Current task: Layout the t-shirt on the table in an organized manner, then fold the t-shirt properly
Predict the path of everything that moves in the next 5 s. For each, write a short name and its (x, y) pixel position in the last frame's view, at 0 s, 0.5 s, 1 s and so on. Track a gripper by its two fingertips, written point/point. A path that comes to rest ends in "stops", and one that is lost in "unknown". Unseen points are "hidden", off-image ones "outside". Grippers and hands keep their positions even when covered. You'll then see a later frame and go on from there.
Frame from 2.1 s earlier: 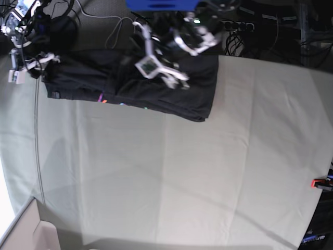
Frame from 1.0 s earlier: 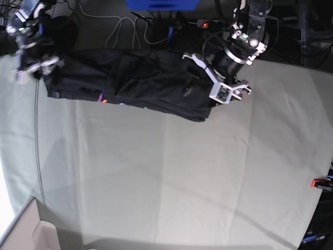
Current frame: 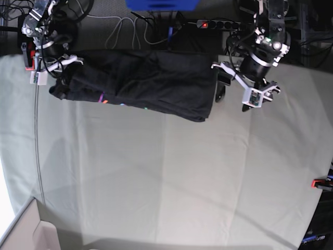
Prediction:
black t-shirt with colorful print: (140, 82) (140, 82) (140, 82) (142, 82) (144, 82) (156, 83) (166, 84) (170, 84) (173, 85) (176, 85) (176, 84)
robot's left gripper: (241, 108)/(218, 100) (168, 79)/(151, 63) (132, 86)/(117, 63) (246, 102)/(224, 91) (280, 85)/(259, 82) (280, 85)/(259, 82) (280, 84)/(259, 81) (280, 82)/(259, 79) (280, 79)/(259, 76) (280, 78)/(259, 75) (287, 78)/(266, 76)
robot's right gripper: (75, 78)/(73, 77) (75, 78)/(72, 78) (75, 78)/(72, 78) (75, 79)/(73, 79) (74, 85)/(71, 85) (107, 91)/(103, 92) (143, 97)/(140, 98) (163, 91)/(160, 92) (186, 96)/(183, 98) (205, 92)/(202, 95) (207, 91)/(195, 103)

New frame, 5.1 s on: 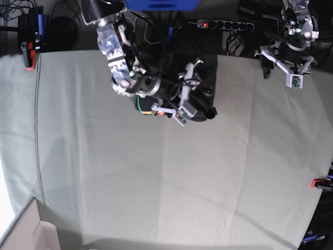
black t-shirt with colorful print: (176, 84) (181, 85) (181, 85) (180, 84) (179, 89) (177, 99) (165, 118) (153, 126) (151, 129) stops
robot's left gripper: (287, 78)/(266, 76) (287, 80)/(266, 78) (258, 92)/(236, 89) (222, 92)/(194, 86) (212, 95)/(188, 92) (201, 97)/(196, 96) (169, 139)/(165, 136) (140, 143)/(138, 138) (144, 173)/(135, 154) (157, 157)/(148, 138) (174, 157)/(158, 147)
robot's right gripper: (209, 91)/(196, 105) (202, 93)/(188, 107) (154, 122)/(136, 133) (115, 111)/(97, 118) (97, 113)/(79, 118) (73, 118)/(55, 121) (29, 110)/(12, 108) (16, 89)/(1, 84) (20, 84)/(5, 79) stops

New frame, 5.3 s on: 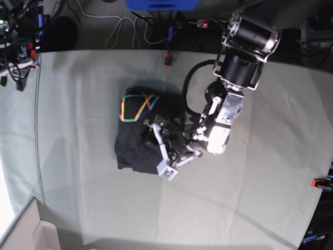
robot's left gripper: (164, 148)/(148, 138) (160, 142)/(149, 136) (166, 153)/(165, 152) (167, 148)/(166, 147) (169, 133)/(168, 133) (173, 143)/(164, 139) (235, 147)/(218, 143) (313, 91)/(300, 95) (318, 87)/(305, 93) (312, 95)/(298, 100) (311, 80)/(298, 84)
robot's right gripper: (22, 87)/(7, 82) (22, 86)/(7, 81) (22, 86)/(7, 81) (22, 87)/(7, 82) (22, 87)/(7, 82) (22, 87)/(7, 82) (49, 103)/(32, 101) (145, 134)/(144, 134) (142, 105)/(142, 106) (141, 111)/(141, 112) (175, 109)/(174, 109)

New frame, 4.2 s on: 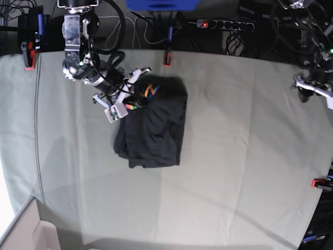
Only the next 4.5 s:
robot's left gripper: (315, 94)/(302, 99) (311, 89)/(297, 94) (317, 76)/(304, 81) (316, 68)/(303, 73) (320, 47)/(307, 49) (319, 14)/(316, 15) (274, 4)/(274, 4) (238, 23)/(238, 23) (233, 19)/(233, 19) (231, 24)/(231, 24)
robot's right gripper: (143, 100)/(143, 100) (161, 118)/(161, 119) (182, 103)/(181, 103) (164, 117)/(163, 117) (107, 112)/(107, 113) (45, 72)/(45, 72) (58, 29)/(57, 29) (88, 5)/(88, 5) outside outside

